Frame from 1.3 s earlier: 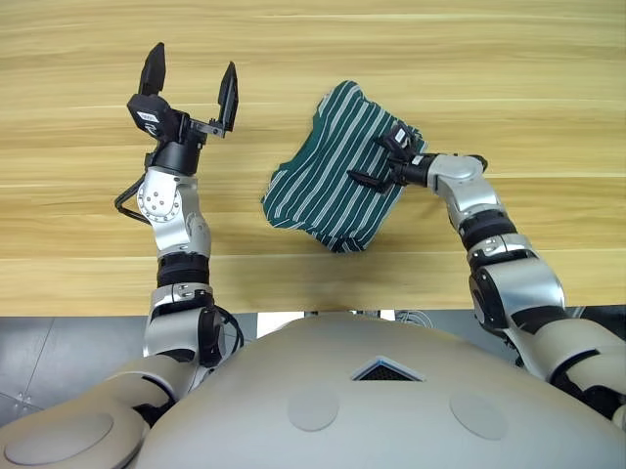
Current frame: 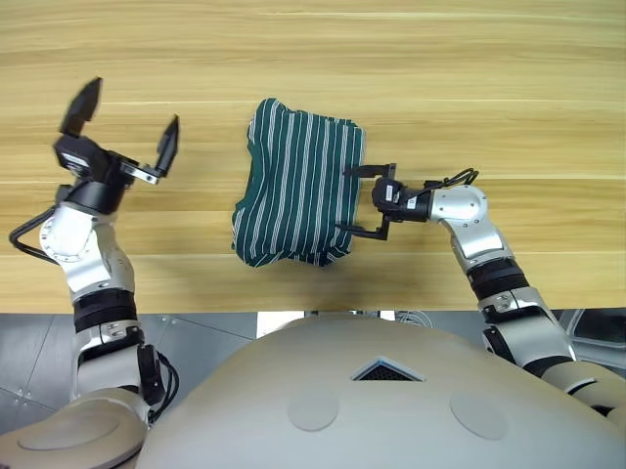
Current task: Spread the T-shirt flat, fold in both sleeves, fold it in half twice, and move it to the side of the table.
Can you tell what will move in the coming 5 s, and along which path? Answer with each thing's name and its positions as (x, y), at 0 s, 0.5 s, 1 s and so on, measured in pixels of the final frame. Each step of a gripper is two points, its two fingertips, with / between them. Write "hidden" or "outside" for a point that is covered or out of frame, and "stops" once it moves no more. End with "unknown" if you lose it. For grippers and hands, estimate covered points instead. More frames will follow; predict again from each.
green striped T-shirt: (298, 184) (305, 185) (310, 186) (310, 186) (310, 186) (312, 187) (314, 187) (315, 191) (319, 188) (326, 175) (325, 172)
left gripper: (100, 77)/(177, 114) (143, 105)/(206, 147) (189, 140)/(232, 185) (238, 187)/(245, 234) (265, 195)/(263, 243) (280, 202)/(275, 246) (283, 218)/(278, 240) (283, 231)/(280, 235) (277, 214)/(276, 217) (269, 171)/(270, 175) (278, 156)/(279, 161)
right gripper: (342, 173)/(335, 226) (339, 170)/(332, 227) (348, 167)/(344, 226) (391, 172)/(391, 221) (363, 186)/(365, 234) (354, 197)/(359, 237) (357, 212)/(359, 230) (360, 224)/(361, 229) (368, 209)/(370, 214) (380, 169)/(381, 174) (367, 151)/(368, 156)

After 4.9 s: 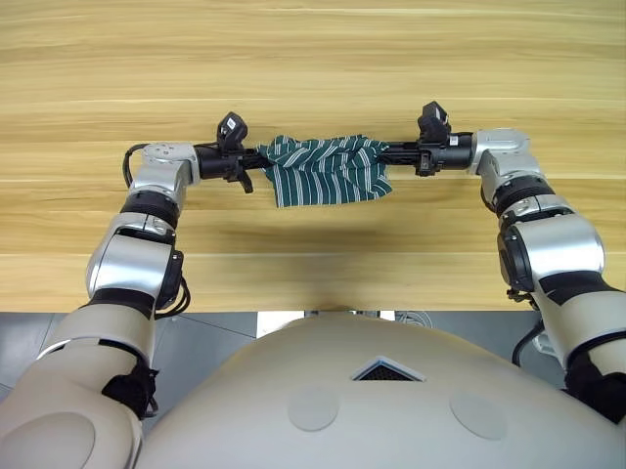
green striped T-shirt: (326, 172) (321, 171) (318, 166) (318, 164) (318, 163) (318, 163) (319, 162) (364, 156) (438, 145) (498, 137) (498, 135)
left gripper: (279, 154)/(280, 159) (275, 153)/(282, 163) (252, 136)/(273, 149) (193, 105)/(232, 118) (163, 76)/(217, 95) (159, 68)/(218, 89) (165, 69)/(225, 92) (166, 71)/(225, 95) (163, 75)/(223, 98) (157, 76)/(219, 99) (141, 71)/(208, 89)
right gripper: (368, 151)/(369, 156) (370, 140)/(363, 150) (383, 101)/(360, 130) (363, 98)/(345, 155) (329, 131)/(318, 183) (332, 137)/(317, 177) (337, 111)/(320, 156) (379, 100)/(358, 140) (453, 111)/(422, 131) (515, 114)/(474, 118) (534, 81)/(478, 88)

